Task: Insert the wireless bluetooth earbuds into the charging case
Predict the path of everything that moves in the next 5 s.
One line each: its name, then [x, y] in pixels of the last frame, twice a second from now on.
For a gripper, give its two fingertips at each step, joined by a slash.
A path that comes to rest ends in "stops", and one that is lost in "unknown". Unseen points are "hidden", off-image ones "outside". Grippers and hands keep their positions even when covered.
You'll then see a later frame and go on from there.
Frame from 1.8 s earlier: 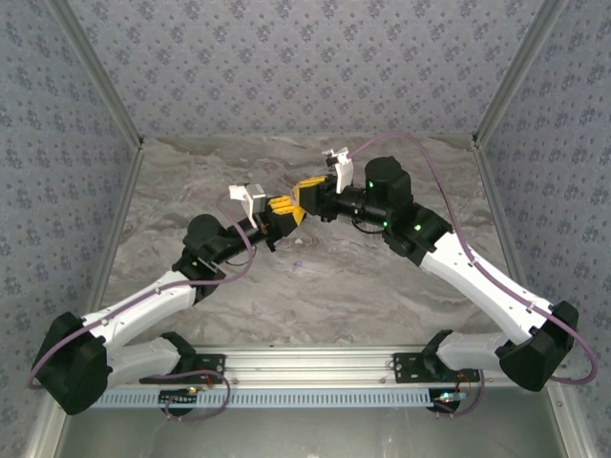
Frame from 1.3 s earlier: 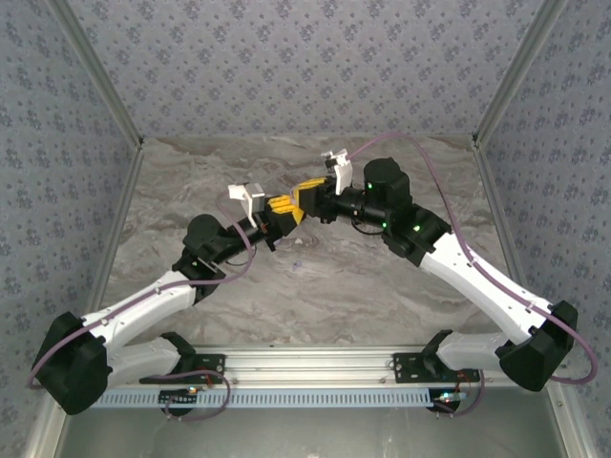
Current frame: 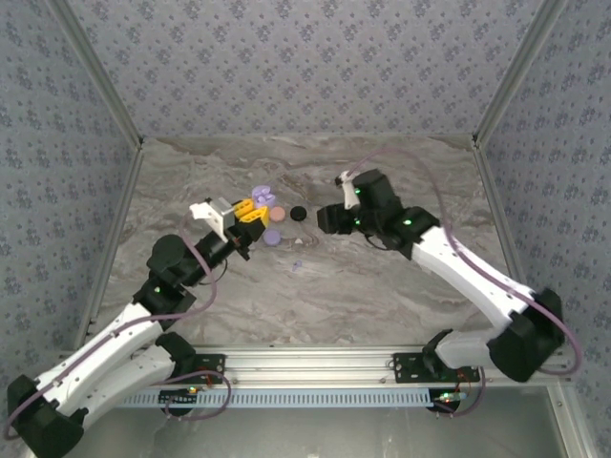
purple charging case: [264, 198] [257, 202] [256, 202] [256, 202] [256, 202] [259, 202] [272, 204] [289, 207] [294, 207] stops
purple earbud: [262, 200] [255, 204] [254, 205] [254, 205] [254, 205] [257, 205] [270, 206] [287, 209] [292, 208] stops
robot's left gripper: [262, 203]/[266, 207] [255, 209]/[259, 213] [255, 209]/[259, 213] [255, 209]/[259, 213] [255, 209]/[259, 213] [256, 209]/[260, 213] [269, 209]/[273, 212] [288, 214]/[292, 217] [293, 213]/[297, 217] stops
robot's right gripper: [320, 216]/[337, 212] [296, 260]/[311, 255] [289, 258]/[301, 254] [294, 263]/[303, 259] [295, 263]/[303, 260] [297, 264]/[303, 261] [312, 212]/[319, 211] [311, 193]/[318, 192] [299, 197]/[306, 195] stops

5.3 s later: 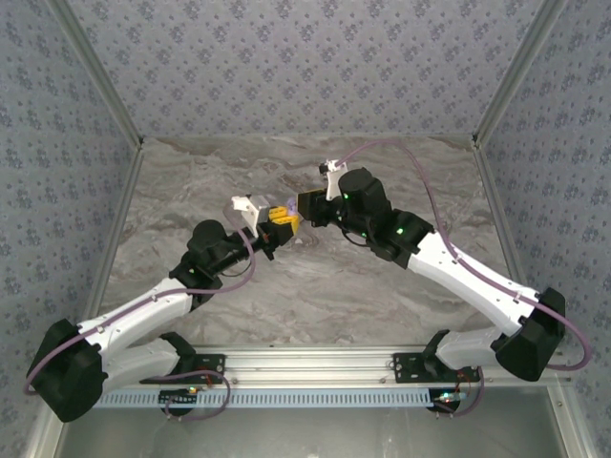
purple charging case: [295, 207] [295, 206] [295, 204] [297, 202] [300, 203] [302, 207] [300, 215] [298, 224] hidden hidden [299, 242]
robot's left gripper: [294, 213]/[297, 216] [294, 212]/[297, 215] [294, 210]/[297, 214] [296, 209]/[298, 213] [299, 208]/[301, 213] [301, 210]/[303, 215] [300, 211]/[302, 215] [292, 224]/[295, 225] [299, 235]/[303, 235] [298, 240]/[305, 240] [293, 241]/[305, 240]
robot's right gripper: [298, 197]/[305, 196] [297, 199]/[304, 197] [297, 197]/[313, 193] [300, 209]/[317, 200] [294, 216]/[305, 203] [300, 219]/[310, 202] [310, 210]/[332, 196] [351, 202]/[384, 200] [355, 203]/[387, 204] [356, 203]/[388, 204] [360, 201]/[392, 203]

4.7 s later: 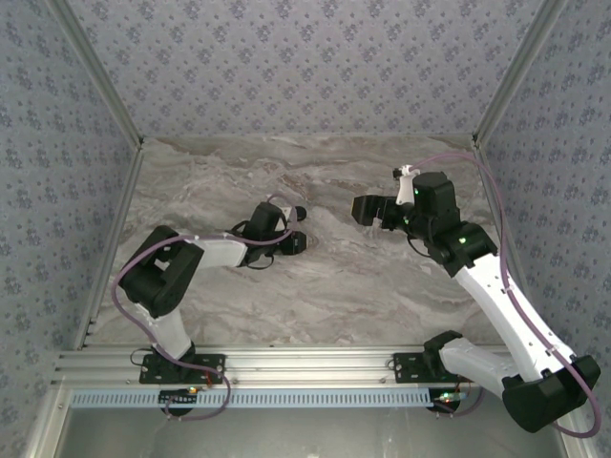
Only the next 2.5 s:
robot's left gripper: [296, 242]/[305, 242] [290, 230]/[306, 230] [250, 206]/[279, 210] [190, 219]/[224, 214] [171, 226]/[207, 220] [179, 228]/[214, 228]
robot's right gripper: [357, 203]/[389, 203] [367, 200]/[399, 203] [410, 200]/[442, 210] [434, 224]/[466, 241] [419, 230]/[452, 238] [410, 222]/[442, 225]

